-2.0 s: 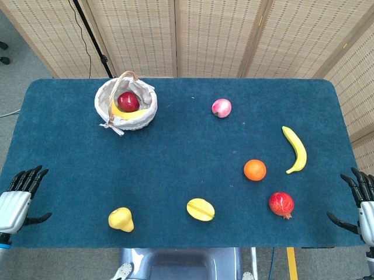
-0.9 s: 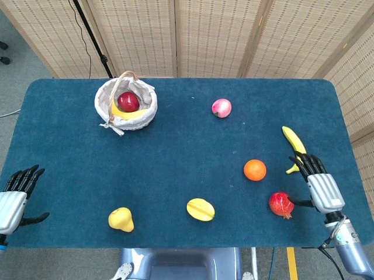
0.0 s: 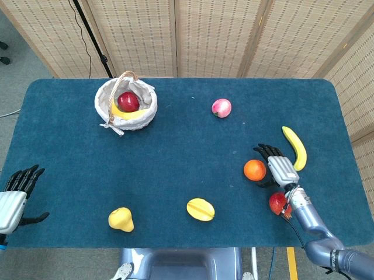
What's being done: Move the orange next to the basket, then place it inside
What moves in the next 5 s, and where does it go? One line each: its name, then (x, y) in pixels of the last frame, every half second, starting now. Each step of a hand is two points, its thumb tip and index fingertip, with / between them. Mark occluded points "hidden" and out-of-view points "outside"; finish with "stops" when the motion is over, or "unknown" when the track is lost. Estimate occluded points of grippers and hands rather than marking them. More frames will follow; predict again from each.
orange: (255, 170) (255, 170) (256, 169) (236, 174) (212, 180) (190, 171) (184, 165) (183, 154) (172, 143) (165, 135) (166, 136)
left robot hand: (49, 213)/(44, 169) (49, 213)/(44, 169) (49, 213)/(45, 169) (42, 213)/(33, 167) (36, 212)/(24, 166) (35, 212)/(23, 166) (36, 212)/(25, 166) (37, 212)/(26, 166) (36, 211)/(25, 166) (40, 211)/(31, 166) (48, 205)/(41, 162)
right robot hand: (256, 184)/(254, 149) (250, 186)/(248, 154) (248, 179)/(250, 159) (234, 187)/(229, 164) (212, 194)/(203, 170) (187, 183)/(182, 160) (181, 177)/(176, 155) (188, 173)/(182, 143) (207, 165)/(204, 128) (257, 184)/(255, 143) (298, 212)/(302, 174)

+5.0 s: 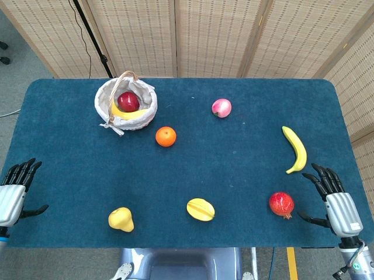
orange: (166, 136) (166, 136) (166, 136) (166, 136) (166, 136) (166, 136) (166, 137) (165, 138) (164, 145) (158, 148) (142, 134)
left robot hand: (48, 205)/(41, 162) (58, 176)/(58, 135) (95, 169)/(101, 129) (124, 169)/(138, 131) (146, 168)/(161, 132) (152, 161)/(167, 126) (159, 163)/(173, 128) (158, 164)/(169, 129) (159, 161)/(169, 137) (154, 160)/(163, 140) (138, 146)/(146, 125)
right robot hand: (298, 212)/(302, 174) (306, 219)/(313, 181) (306, 219)/(313, 182) (309, 221)/(317, 183) (315, 222)/(325, 184) (319, 221)/(331, 184) (321, 223)/(333, 185) (324, 225)/(337, 188) (319, 228)/(329, 192) (316, 230)/(324, 195) (315, 231)/(323, 196)

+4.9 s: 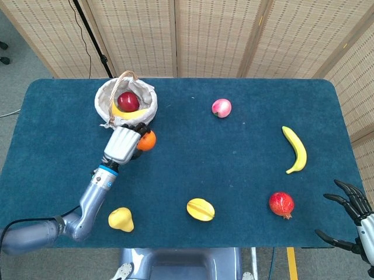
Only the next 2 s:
orange: (146, 140) (126, 111) (130, 108) hidden (112, 108)
left robot hand: (142, 152)/(150, 131) (124, 123)/(131, 101) (126, 118)/(138, 99) (129, 118)/(141, 92) (132, 133)/(140, 95)
right robot hand: (316, 230)/(324, 195) (312, 234)/(319, 199) (313, 240)/(320, 206) (314, 242)/(322, 207) (314, 236)/(322, 201)

